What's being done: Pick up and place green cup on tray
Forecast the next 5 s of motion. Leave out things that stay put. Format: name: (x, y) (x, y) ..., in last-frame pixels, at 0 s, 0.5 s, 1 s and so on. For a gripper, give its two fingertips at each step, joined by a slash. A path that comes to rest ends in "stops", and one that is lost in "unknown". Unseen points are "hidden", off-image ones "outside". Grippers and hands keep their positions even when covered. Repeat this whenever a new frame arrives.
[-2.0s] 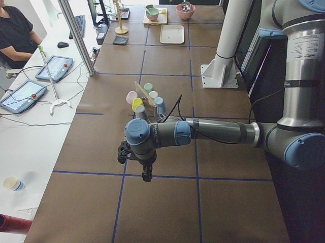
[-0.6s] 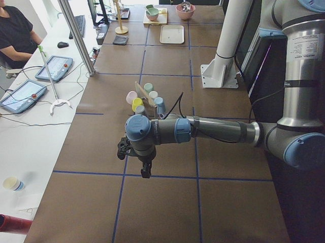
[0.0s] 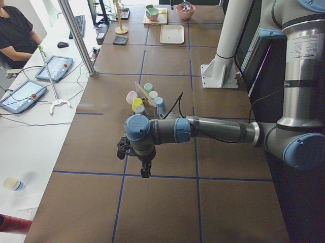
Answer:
cream tray: (172, 34) (172, 34) (172, 34) (172, 34) (172, 34) (172, 34) (172, 35) (173, 36) (172, 40) (169, 47) (165, 60)
robot's right gripper: (173, 10)/(172, 7) (172, 17)/(171, 14) (173, 22)/(172, 18) (173, 24)/(172, 21) (172, 26)/(172, 23) (171, 27)/(171, 24) (172, 28)/(171, 26) (172, 28)/(172, 27) (172, 30)/(172, 30) (169, 38)/(169, 38) (167, 50)/(167, 50)

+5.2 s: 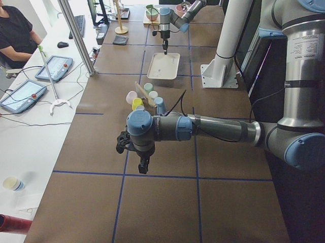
cream tray: (164, 66) (168, 72) (170, 74) stops
robot's left gripper: (146, 170)/(150, 152) (146, 168)/(150, 150) (146, 167)/(150, 149) (146, 166)/(150, 148) (144, 162)/(149, 144) (141, 140)/(149, 125) (141, 105)/(154, 97) (145, 86)/(159, 82) (142, 77)/(156, 76) (147, 71)/(159, 75) (144, 70)/(154, 79)
robot's right gripper: (166, 55)/(166, 54) (169, 62)/(169, 61) (170, 62)/(170, 62) (170, 62)/(170, 62) (169, 62)/(170, 60) (165, 54)/(167, 51) (164, 48)/(166, 45) (163, 45)/(166, 42) (163, 43)/(165, 40) (162, 40)/(164, 37) (159, 35)/(162, 32)

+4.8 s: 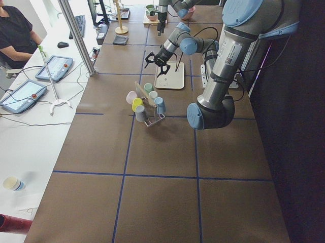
robot's left gripper: (145, 69)/(157, 78) (144, 71)/(152, 82) (146, 77)/(153, 87) (148, 80)/(154, 89) (148, 82)/(154, 91) (147, 83)/(153, 92) (146, 84)/(152, 93) (146, 86)/(152, 95) stops

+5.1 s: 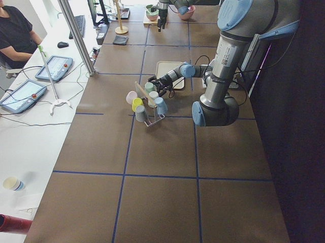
green cup: (150, 89) (150, 89) (150, 89) (150, 84) (150, 79) (151, 74) (157, 68) (161, 63) (164, 62) (165, 63) (166, 64)
robot's left gripper: (145, 88)/(151, 97) (145, 88)/(151, 97) (145, 89)/(150, 97) (144, 88)/(149, 96) (144, 81)/(149, 89) (146, 72)/(151, 80) (152, 66)/(158, 74) (155, 61)/(162, 64) (158, 61)/(164, 59) (161, 64)/(166, 60) (163, 66)/(169, 61)
robot's right gripper: (160, 32)/(163, 30) (160, 32)/(163, 30) (160, 33)/(164, 30) (160, 33)/(164, 30) (160, 33)/(164, 30) (160, 33)/(164, 30) (159, 31)/(163, 29) (156, 25)/(160, 23) (157, 18)/(161, 15) (165, 13)/(166, 9) (167, 7)/(167, 3)

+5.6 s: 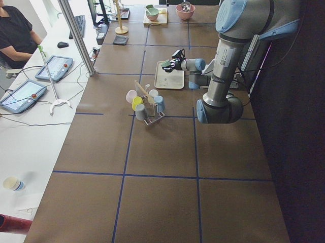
robot's left gripper: (163, 68)/(167, 63) (164, 69)/(169, 65) (165, 69)/(169, 64) (165, 69)/(170, 64) (166, 70)/(171, 64) (166, 70)/(171, 64) (166, 70)/(171, 64) (166, 69)/(171, 64) (165, 70)/(171, 65) (165, 71)/(171, 65) (165, 63)/(171, 57)

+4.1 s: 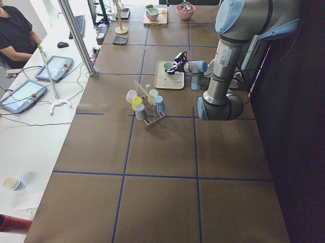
robot's left gripper: (165, 71)/(171, 65) (165, 71)/(171, 64) (165, 61)/(171, 55) (160, 51)/(167, 46) (149, 44)/(157, 41) (138, 55)/(146, 53) (125, 76)/(134, 70) (131, 114)/(137, 102) (137, 163)/(141, 146) (144, 173)/(146, 154) (156, 172)/(156, 153)

